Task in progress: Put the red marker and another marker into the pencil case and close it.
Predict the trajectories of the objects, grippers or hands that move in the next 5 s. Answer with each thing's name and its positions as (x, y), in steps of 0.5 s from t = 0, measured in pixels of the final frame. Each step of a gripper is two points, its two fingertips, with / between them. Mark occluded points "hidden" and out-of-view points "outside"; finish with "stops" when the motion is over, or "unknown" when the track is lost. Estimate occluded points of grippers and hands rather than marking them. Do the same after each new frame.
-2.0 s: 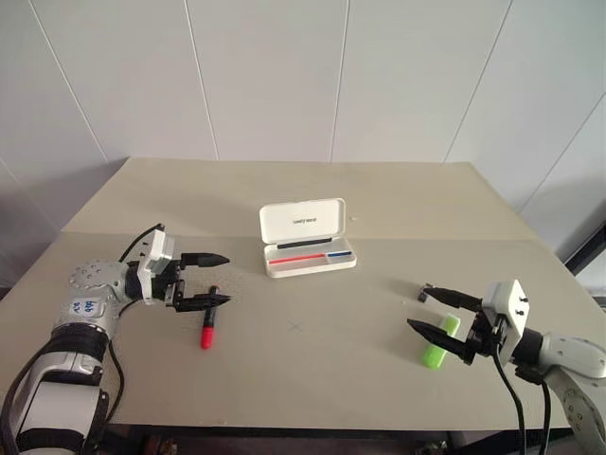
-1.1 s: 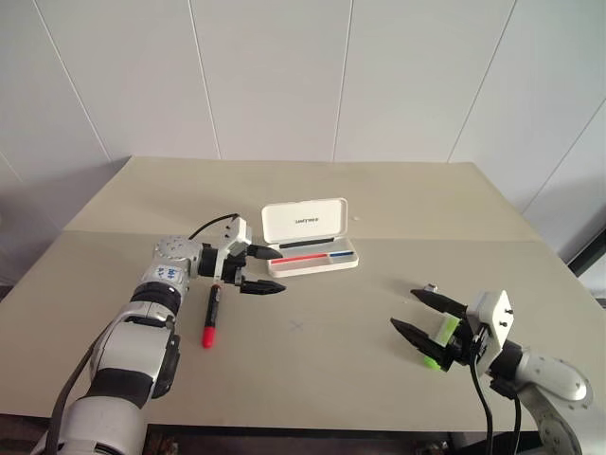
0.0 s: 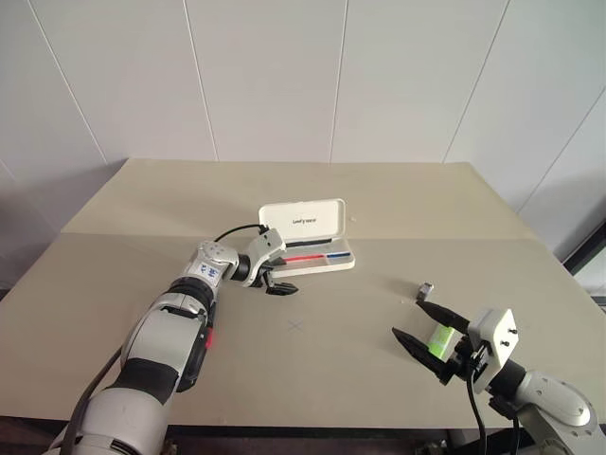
white pencil case: (308, 239) (298, 233) (306, 238) (314, 257) (316, 272) (318, 283) (318, 288) stops
left gripper: (287, 263)/(298, 289) (286, 263)/(291, 274) (283, 271)/(286, 279) (286, 290)/(287, 304) (292, 304)/(291, 326) (299, 314)/(297, 352) (301, 325)/(297, 375) (291, 302)/(297, 351) (231, 265)/(266, 283) (197, 296)/(234, 298) (206, 301)/(223, 302)
right gripper: (416, 300)/(392, 328) (414, 296)/(390, 323) (412, 291)/(391, 318) (415, 291)/(395, 318) (419, 292)/(400, 320) (423, 293)/(403, 321) (415, 291)/(398, 320) (411, 289)/(395, 320) (400, 285)/(389, 317) (390, 283)/(381, 314) (392, 286)/(382, 317)

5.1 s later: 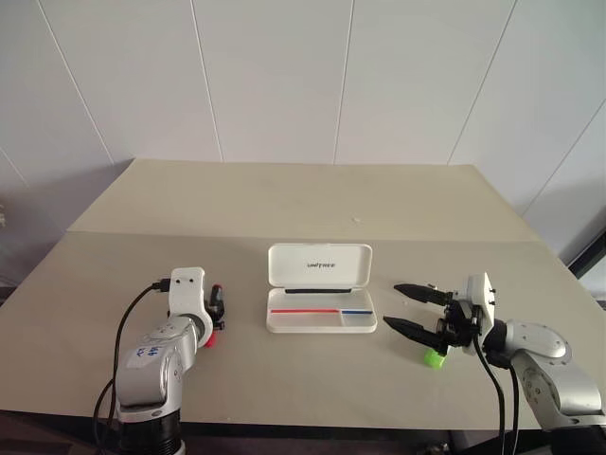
black marker with red cap: (213, 316) (200, 279) (250, 242) (310, 291) (321, 288) (320, 299) stops
left gripper: (208, 302)/(221, 302) (199, 265)/(210, 267) (260, 231)/(266, 240) (320, 286)/(322, 298) (334, 279)/(336, 293) (338, 275)/(340, 308) (333, 272)/(331, 315) (309, 270)/(305, 317) (277, 269)/(270, 317) (265, 268)/(257, 319) (262, 269)/(254, 320)
right gripper: (393, 286)/(383, 318) (395, 286)/(384, 317) (399, 284)/(386, 314) (410, 289)/(394, 318) (420, 296)/(401, 324) (423, 295)/(404, 324) (432, 302)/(405, 321) (443, 310)/(412, 320) (451, 318)/(421, 322) (454, 322)/(425, 325) (454, 329)/(430, 332)

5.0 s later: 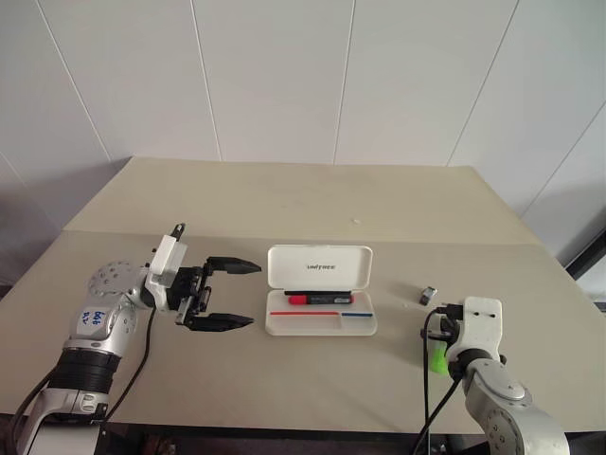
green highlighter: (442, 345) (441, 345) (441, 345) (442, 345) (443, 344) (424, 323) (362, 293) (315, 310) (301, 309) (298, 314) (301, 319)
left gripper: (262, 269)/(254, 320) (261, 268)/(253, 319) (263, 268)/(255, 319) (264, 268)/(257, 320) (264, 269)/(257, 320) (258, 272)/(251, 323) (240, 283)/(234, 332) (229, 296)/(224, 348) (228, 300)/(223, 354) (229, 299)/(223, 352) (230, 295)/(224, 349)
right gripper: (454, 329)/(430, 332) (452, 333)/(427, 336) (453, 332)/(430, 330) (452, 333)/(431, 333) (452, 332)/(430, 332) (424, 311)/(408, 316) (346, 282)/(340, 300) (295, 298)/(294, 319) (278, 298)/(277, 319) (275, 304)/(276, 323) (277, 301)/(278, 326)

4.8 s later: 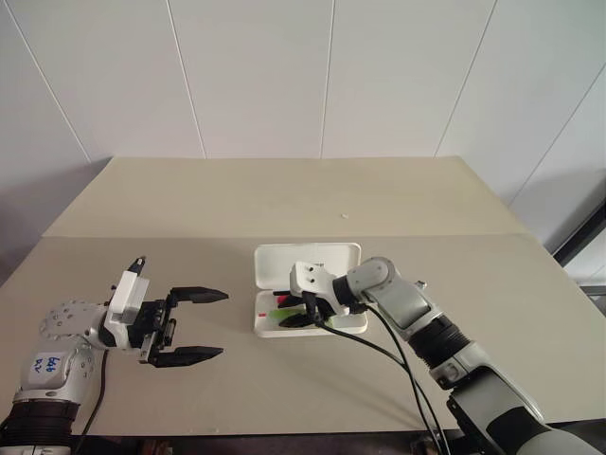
small gray eraser: (419, 290) hidden (422, 291) (423, 292) (426, 293) (425, 293) (385, 283) (353, 310) (349, 314) (350, 317) (353, 319)
left gripper: (229, 296)/(224, 350) (230, 294)/(224, 348) (239, 287)/(234, 338) (244, 281)/(239, 330) (243, 282)/(239, 331) (243, 282)/(239, 331) (239, 283)/(236, 332) (233, 291)/(229, 341) (229, 293)/(226, 345) (228, 291)/(225, 343) (230, 279)/(229, 330)
right gripper: (276, 306)/(278, 324) (277, 293)/(278, 329) (387, 282)/(369, 308) (429, 283)/(403, 296) (443, 290)/(413, 294) (433, 291)/(418, 293) (385, 281)/(380, 287) (355, 305)/(351, 317) (349, 307)/(346, 319) (345, 302)/(346, 330) (351, 273)/(347, 307)

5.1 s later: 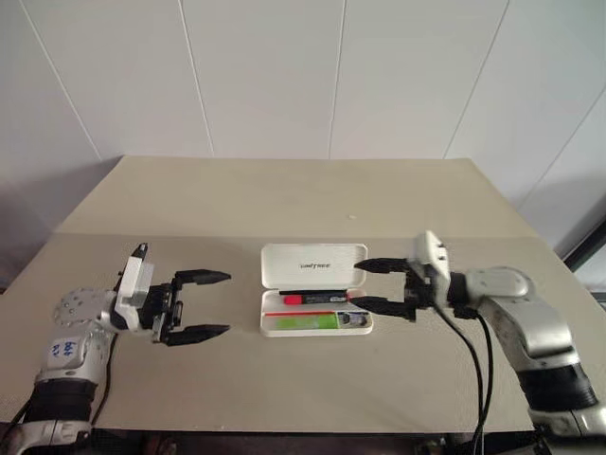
white pencil case: (316, 289) (316, 289) (316, 289) (317, 291) (319, 302) (318, 309) stops
left gripper: (231, 276)/(230, 327) (237, 249)/(241, 283) (240, 247)/(241, 252) (263, 257)/(264, 259) (286, 264)/(287, 267) (292, 288)/(292, 292) (294, 300)/(293, 304) (295, 293)/(294, 298) (270, 264)/(271, 277) (244, 257)/(246, 298) (247, 259)/(248, 300)
right gripper: (353, 265)/(347, 300) (385, 273)/(374, 305) (397, 270)/(385, 302) (402, 268)/(392, 300) (421, 253)/(417, 286) (423, 253)/(421, 286) (420, 258)/(419, 291) (415, 264)/(415, 297) (415, 269)/(415, 303) (415, 268)/(415, 303) (414, 262)/(414, 296)

